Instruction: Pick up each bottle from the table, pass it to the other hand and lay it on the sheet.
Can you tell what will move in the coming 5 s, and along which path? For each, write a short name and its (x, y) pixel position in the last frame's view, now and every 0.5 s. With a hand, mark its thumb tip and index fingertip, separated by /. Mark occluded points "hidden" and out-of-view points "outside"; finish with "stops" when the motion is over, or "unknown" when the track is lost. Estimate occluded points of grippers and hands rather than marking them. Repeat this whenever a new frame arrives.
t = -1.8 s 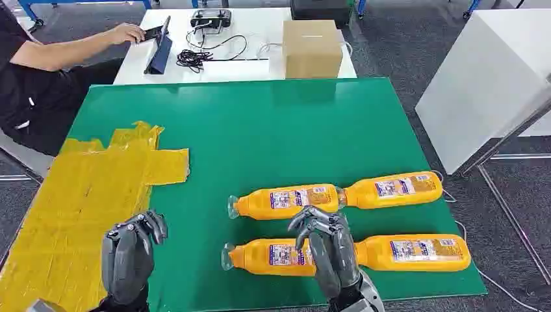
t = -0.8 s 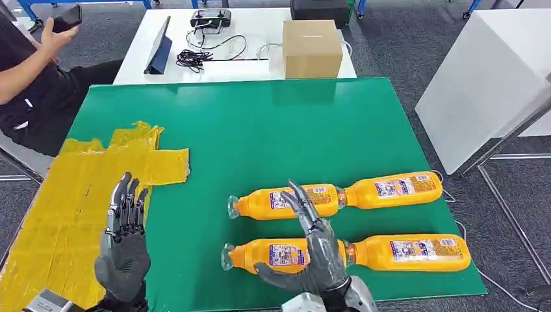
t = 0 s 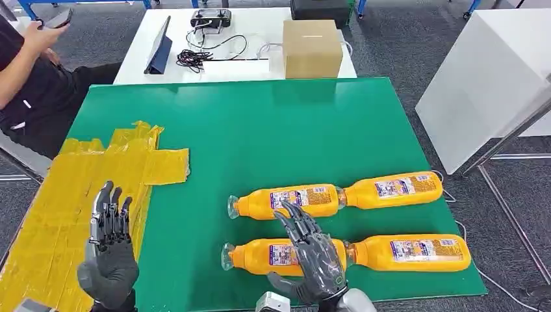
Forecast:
orange detergent bottle: (286, 257) (286, 257) (286, 257) (286, 256) (286, 255) (272, 249) (250, 239) (232, 228) (220, 213) (199, 205) (160, 225)
left robot hand: (89, 255)/(108, 182) (82, 261)/(104, 183) (73, 267)/(98, 182) (64, 268)/(92, 181) (55, 268)/(85, 180) (62, 262)/(83, 180) (79, 253)/(83, 181) (104, 246)/(94, 183) (142, 243)/(122, 186) (161, 246)/(136, 189) (157, 250)/(135, 189)
right robot hand: (269, 275)/(275, 212) (287, 284)/(289, 224) (292, 284)/(293, 225) (296, 281)/(295, 229) (300, 279)/(298, 232) (290, 274)/(289, 229) (272, 267)/(274, 220) (257, 257)/(262, 209) (246, 243)/(255, 192) (233, 234)/(237, 182) (207, 247)/(200, 197)
human hand on the left: (40, 22)/(69, 26) (45, 22)/(64, 25) (50, 21)/(59, 28) (52, 21)/(60, 29) (54, 22)/(62, 30) (56, 26)/(66, 32) (59, 32)/(72, 36) stops
human hand on the right: (50, 51)/(60, 63) (59, 46)/(72, 59) (59, 48)/(72, 62) (59, 48)/(72, 61) (59, 48)/(72, 61) (53, 42)/(67, 54) (44, 34)/(58, 44) (38, 29)/(53, 38) stops

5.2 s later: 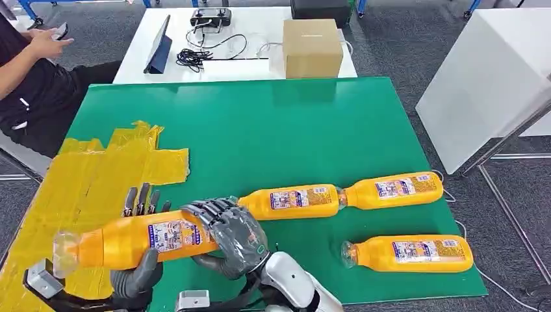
orange detergent bottle: (142, 240) (134, 242) (124, 242) (109, 231) (113, 248) (116, 250) (115, 248) (115, 248) (117, 256) stops
left robot hand: (152, 251)/(133, 188) (146, 246)/(123, 204) (141, 240)/(115, 214) (138, 227)/(108, 203) (138, 256)/(130, 221) (141, 259)/(128, 214) (143, 256)/(127, 209) (143, 256)/(128, 209) (122, 228)/(104, 186) (111, 230)/(94, 184) (99, 233)/(84, 181)
right robot hand: (194, 257)/(182, 208) (187, 261)/(174, 210) (188, 263)/(180, 208) (220, 256)/(240, 190) (257, 237)/(270, 179) (273, 234)/(278, 179) (286, 234)/(284, 184) (288, 235)/(286, 185) (303, 234)/(299, 186) (303, 226)/(301, 180) (303, 218)/(302, 173)

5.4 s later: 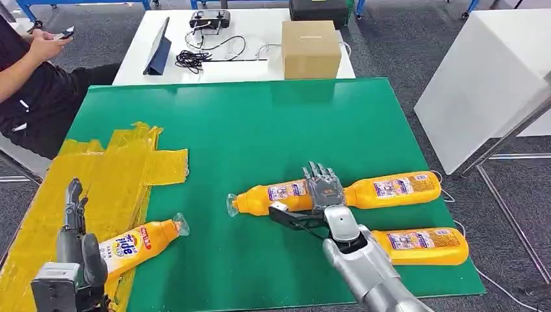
orange detergent bottle: (117, 256) (117, 256) (117, 256) (117, 256) (117, 256) (117, 256) (117, 256) (112, 223) (100, 142) (108, 88) (116, 74)
orange detergent bottle: (284, 197) (281, 192) (244, 199) (196, 210) (165, 219) (136, 239) (123, 251) (123, 251) (124, 249) (113, 251) (101, 264)
left robot hand: (90, 235)/(76, 179) (83, 235)/(89, 179) (83, 249)/(89, 192) (112, 257)/(93, 202) (140, 253)/(109, 197) (141, 253)/(106, 197) (137, 255)/(104, 209) (143, 253)/(107, 220) (155, 249)/(106, 221) (149, 259)/(124, 221) (142, 272)/(136, 232)
right robot hand: (303, 211)/(304, 168) (299, 208)/(300, 173) (271, 221)/(271, 181) (238, 237)/(238, 185) (212, 245)/(209, 192) (187, 260)/(178, 209) (176, 270)/(164, 220) (181, 271)/(176, 218) (198, 269)/(206, 208) (229, 261)/(244, 197) (249, 254)/(263, 192)
human hand on the left: (54, 35)/(72, 38) (54, 38)/(72, 41) (55, 38)/(71, 41) (55, 37)/(70, 40) (54, 37)/(71, 40) (59, 56)/(73, 61) (81, 143)/(83, 154) (96, 196)/(94, 214) (86, 140)/(101, 168) (100, 100)/(121, 127) (84, 52)/(102, 62)
human hand on the right: (39, 31)/(54, 40) (39, 34)/(55, 42) (39, 33)/(55, 42) (38, 31)/(54, 40) (38, 31)/(54, 40) (50, 39)/(62, 51) (63, 50)/(71, 63) (70, 56)/(74, 69) (72, 55)/(76, 69) (70, 42)/(72, 56) (58, 31)/(67, 43)

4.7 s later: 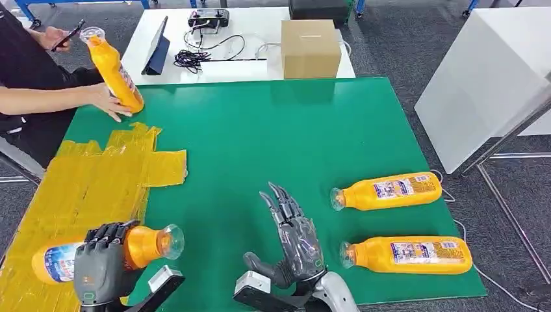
orange detergent bottle: (105, 254) (99, 270) (118, 245) (133, 224) (137, 220) (140, 215) (145, 210) (151, 205) (137, 183) (84, 122) (66, 84)
left robot hand: (142, 267)/(137, 221) (142, 276)/(136, 239) (137, 269)/(129, 227) (124, 263)/(115, 217) (76, 266)/(77, 212) (28, 268)/(39, 206) (24, 269)/(40, 204) (31, 269)/(51, 202) (27, 271)/(51, 202) (26, 272)/(53, 202) (24, 272)/(55, 199)
right robot hand: (245, 256)/(261, 192) (251, 253)/(265, 191) (272, 265)/(289, 202) (298, 275)/(316, 212) (344, 278)/(358, 218) (389, 282)/(400, 224) (417, 291)/(428, 233) (441, 302)/(453, 242) (455, 296)/(467, 236) (446, 282)/(454, 224) (418, 283)/(425, 233)
human hand on the left: (112, 88)/(132, 112) (65, 28)/(82, 29) (66, 32)/(83, 33) (67, 36)/(85, 37) (68, 38)/(86, 40) (69, 41)/(87, 43) (96, 87)/(98, 99) (129, 144)/(113, 170) (122, 158)/(115, 178) (72, 109)/(89, 140) (71, 102)/(87, 122)
human hand on the right: (67, 34)/(69, 47) (52, 28)/(65, 40) (51, 31)/(66, 43) (50, 34)/(67, 45) (52, 35)/(68, 46) (53, 37)/(69, 47) (60, 41)/(69, 54) (67, 47)/(70, 61) (69, 47)/(70, 60) (71, 42)/(71, 55) (73, 44)/(72, 57)

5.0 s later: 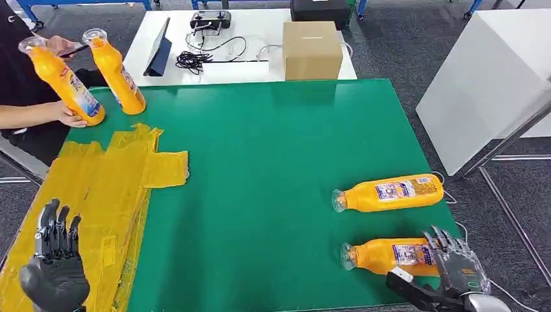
orange detergent bottle: (66, 84) (79, 80) stops
orange detergent bottle: (409, 255) (407, 256) (353, 237) (299, 218) (260, 207) (224, 198) (163, 229) (152, 231) (152, 237) (152, 248) (154, 254)
left robot hand: (24, 272)/(55, 199) (25, 267)/(55, 199) (71, 265)/(77, 200) (117, 262)/(99, 201) (146, 261)/(119, 198) (171, 260)/(139, 195) (167, 257)/(130, 194) (159, 258)/(120, 196) (160, 262)/(123, 198) (165, 268)/(134, 206) (168, 271)/(139, 217)
right robot hand: (418, 283)/(425, 233) (419, 280)/(428, 242) (368, 264)/(372, 218) (317, 247)/(317, 194) (279, 237)/(279, 184) (244, 229)/(246, 178) (209, 251)/(197, 200) (199, 255)/(188, 205) (197, 259)/(187, 211) (196, 265)/(184, 220) (195, 266)/(183, 221)
human hand on the left: (71, 102)/(87, 122) (83, 103)/(96, 120) (83, 103)/(96, 120) (83, 103)/(96, 120) (73, 80)/(89, 90) (62, 50)/(82, 53) stops
human hand on the right: (73, 44)/(72, 57) (69, 40)/(72, 53) (68, 40)/(72, 53) (67, 40)/(72, 53) (57, 39)/(68, 52) (45, 38)/(62, 50) stops

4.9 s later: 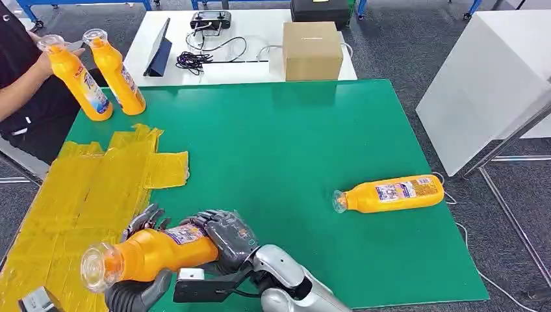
orange detergent bottle: (153, 253) (155, 254) (155, 254) (143, 247) (110, 245) (109, 251) (132, 254) (143, 236) (144, 229) (123, 222) (52, 153)
left robot hand: (167, 272)/(138, 215) (171, 270)/(142, 225) (171, 270)/(142, 225) (159, 259)/(123, 220) (140, 248)/(103, 218) (152, 260)/(136, 224) (169, 272)/(154, 226) (184, 264)/(159, 220) (141, 249)/(106, 206) (63, 258)/(48, 212) (53, 261)/(39, 213)
right robot hand: (195, 266)/(182, 221) (195, 266)/(184, 221) (195, 266)/(184, 221) (211, 263)/(220, 198) (251, 254)/(269, 191) (289, 241)/(306, 182) (303, 237)/(320, 179) (306, 238)/(324, 180) (317, 247)/(346, 190) (361, 256)/(391, 204) (412, 246)/(437, 195)
human hand on the left: (62, 48)/(84, 50) (62, 48)/(83, 51) (62, 48)/(84, 51) (62, 49)/(85, 52) (64, 50)/(86, 53) (64, 50)/(88, 53) (64, 51)/(88, 56) (63, 78)/(78, 85) (92, 153)/(92, 167) (113, 199)/(104, 222) (53, 168)/(72, 190)
human hand on the right: (45, 38)/(62, 50) (45, 38)/(62, 50) (45, 38)/(62, 50) (45, 38)/(62, 50) (45, 38)/(62, 50) (45, 38)/(62, 50) (46, 39)/(63, 51) (56, 47)/(66, 60) (62, 52)/(67, 66) stops

